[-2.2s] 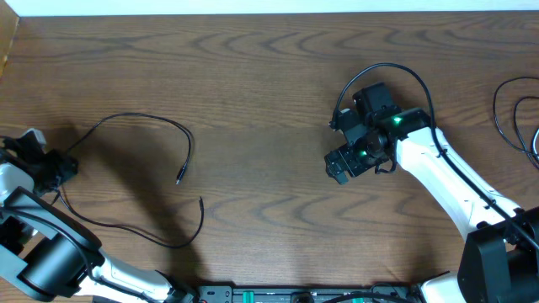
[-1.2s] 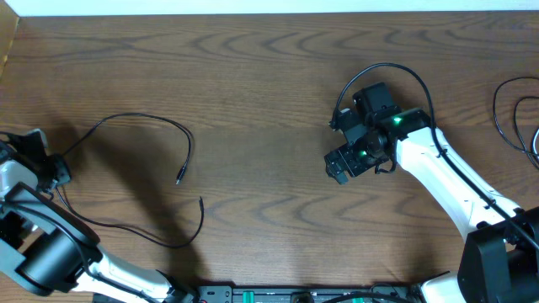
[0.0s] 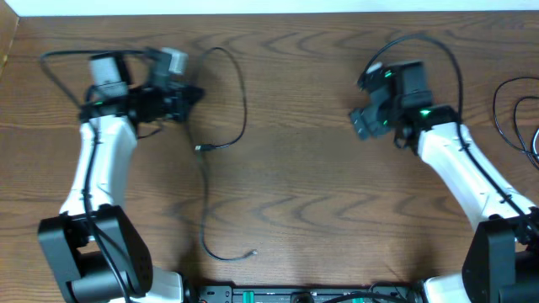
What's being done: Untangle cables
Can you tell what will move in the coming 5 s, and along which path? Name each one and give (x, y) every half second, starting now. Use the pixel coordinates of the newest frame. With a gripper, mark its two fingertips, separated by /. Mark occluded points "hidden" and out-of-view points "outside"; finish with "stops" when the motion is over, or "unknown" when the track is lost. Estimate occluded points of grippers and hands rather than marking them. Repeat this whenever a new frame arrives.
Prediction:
thin black USB cable: (214, 145) (262, 108) (311, 72) (290, 99) (297, 94) (302, 99) (308, 98) (327, 84) (361, 72) (422, 98) (484, 124)
robot's left gripper: (205, 90)/(206, 91) (289, 63)/(290, 64) (310, 17)/(311, 18) (318, 24)/(319, 25) (322, 32)/(322, 33) (327, 37)/(328, 37) (328, 37)/(329, 38) (279, 16)/(303, 21) (224, 67)/(256, 57) (221, 92)/(255, 88) (245, 106)/(279, 108)
robot's right gripper: (355, 115)/(391, 95) (345, 129)/(374, 108) (328, 136)/(353, 111) (292, 149)/(307, 110) (274, 144)/(291, 102) (273, 106)/(300, 75) (285, 90)/(285, 90) (297, 96)/(297, 96) (385, 62)/(385, 62) outside outside

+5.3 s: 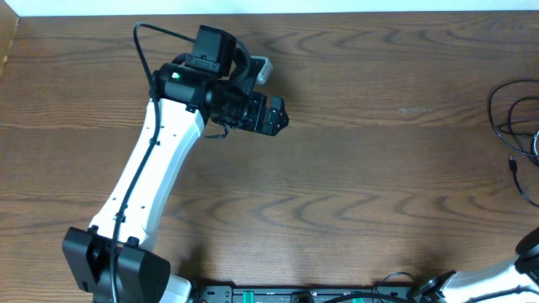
robot's left gripper: (247, 113)/(285, 122) (248, 114)/(287, 124) (248, 104)/(287, 118) (216, 87)/(261, 96) (143, 135)/(202, 143) (104, 193)/(168, 195) (59, 248)/(127, 237) (41, 292)/(108, 275) stops
robot's right gripper: outside outside outside (463, 44)/(469, 31) (424, 134)/(457, 112) (427, 193)/(490, 178) (458, 216)/(526, 226) (433, 221)/(491, 219) (430, 193)/(495, 181) (424, 161)/(475, 158) (404, 175)/(448, 176)

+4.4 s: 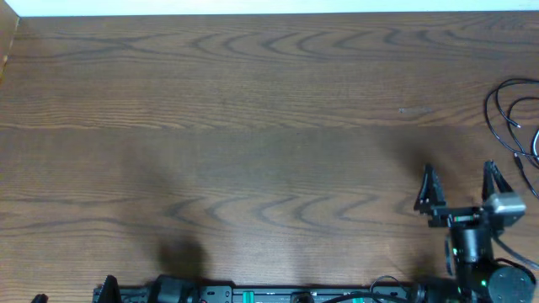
robot's left gripper: (42, 295)/(108, 277) (42, 295)/(108, 277) (42, 295)/(109, 277) (43, 296)/(109, 278) (43, 297)/(109, 279) (81, 254)/(141, 243) (144, 218)/(189, 212) (171, 168)/(211, 167) (161, 175)/(199, 167) stops
robot's right gripper: (429, 163)/(484, 160) (406, 172)/(450, 172) (404, 176)/(447, 176) (404, 176)/(447, 176) (386, 181)/(428, 175) stops

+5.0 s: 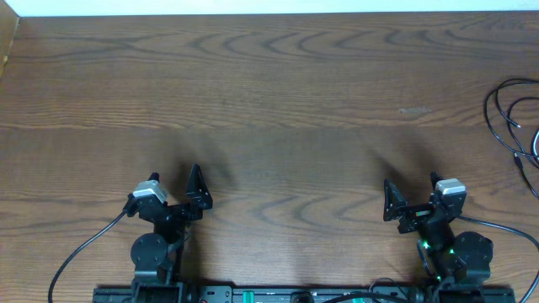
robot's right gripper: (386, 181)/(428, 174) (396, 179)/(443, 173) stops

